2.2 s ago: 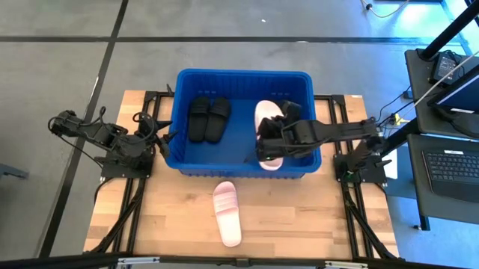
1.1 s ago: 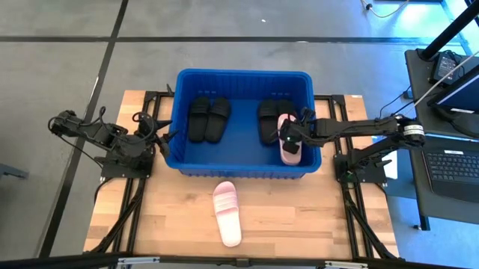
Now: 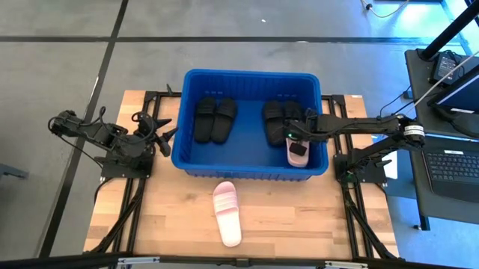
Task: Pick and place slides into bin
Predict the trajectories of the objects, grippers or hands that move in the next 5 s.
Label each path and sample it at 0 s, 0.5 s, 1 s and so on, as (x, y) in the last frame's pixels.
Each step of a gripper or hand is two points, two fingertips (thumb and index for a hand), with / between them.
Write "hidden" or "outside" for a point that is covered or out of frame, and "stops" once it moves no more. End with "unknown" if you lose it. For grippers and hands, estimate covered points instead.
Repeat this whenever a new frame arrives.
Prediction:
pink slide sandal: (228, 214) (228, 214) (228, 214) (228, 214) (228, 214) (228, 214) (228, 214) (228, 213) (228, 210) (230, 215) (229, 224)
robot's left gripper: (172, 120)/(179, 128) (172, 120)/(179, 128) (172, 120)/(179, 128) (172, 120)/(179, 128) (173, 121)/(179, 129) (174, 124)/(180, 133) (174, 128)/(179, 136) stops
robot's right gripper: (298, 130)/(298, 130) (299, 133)/(299, 132) (298, 143)/(300, 136) (294, 135)/(298, 124) (262, 137)/(264, 124) (246, 178)/(247, 164) (231, 205)/(231, 194) (232, 215)/(231, 205) (228, 203)/(229, 194) (229, 206)/(229, 205) (225, 207)/(225, 207)

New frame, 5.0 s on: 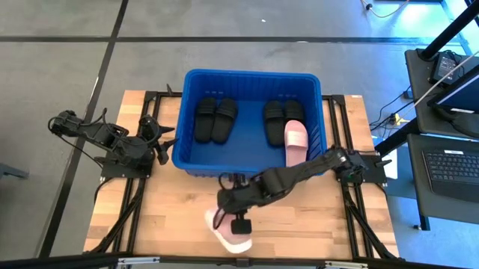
pink slide sandal: (229, 229) (233, 161) (255, 118) (259, 105) (266, 120) (272, 134) (274, 140) (275, 143) stops
robot's right gripper: (226, 209)/(226, 209) (241, 139)/(241, 139) (262, 100)/(262, 100) (263, 83)/(263, 82) (269, 99)/(269, 99) (277, 124)/(277, 124) (279, 133)/(279, 133) (279, 140)/(279, 140) (280, 142)/(281, 140) (279, 150)/(281, 142) (276, 153)/(278, 144)

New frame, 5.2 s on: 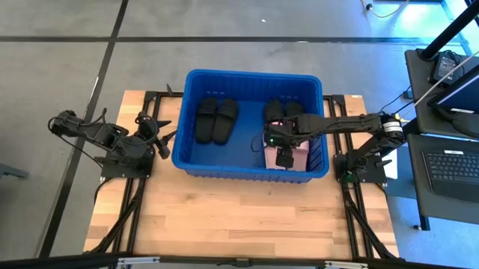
robot's left gripper: (172, 122)/(178, 130) (172, 122)/(177, 130) (161, 114)/(167, 121) (149, 105)/(155, 111) (147, 103)/(153, 108) (168, 121)/(170, 129) (160, 99)/(168, 106) (155, 101)/(163, 107) (162, 105)/(170, 110) (158, 103)/(167, 106) (150, 99)/(159, 101)
robot's right gripper: (279, 151)/(281, 142) (278, 122)/(281, 113) (303, 104)/(308, 95) (321, 100)/(328, 93) (328, 102)/(336, 97) (337, 97)/(346, 94) (337, 98)/(346, 94) (339, 97)/(348, 94) (339, 97)/(348, 94) (339, 97)/(348, 94) (335, 98)/(344, 96)

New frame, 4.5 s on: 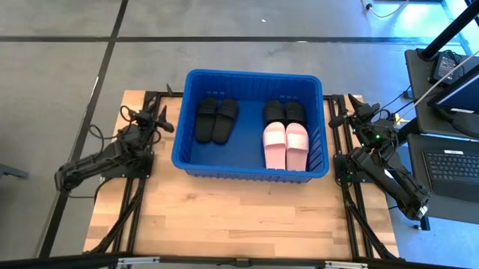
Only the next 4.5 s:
human hand: outside outside outside outside outside outside outside outside (447, 214)/(451, 211) (437, 208)/(440, 202)
robot's right gripper: (339, 97)/(348, 94) (335, 98)/(344, 96) (343, 97)/(353, 97) (356, 96)/(366, 98) stops

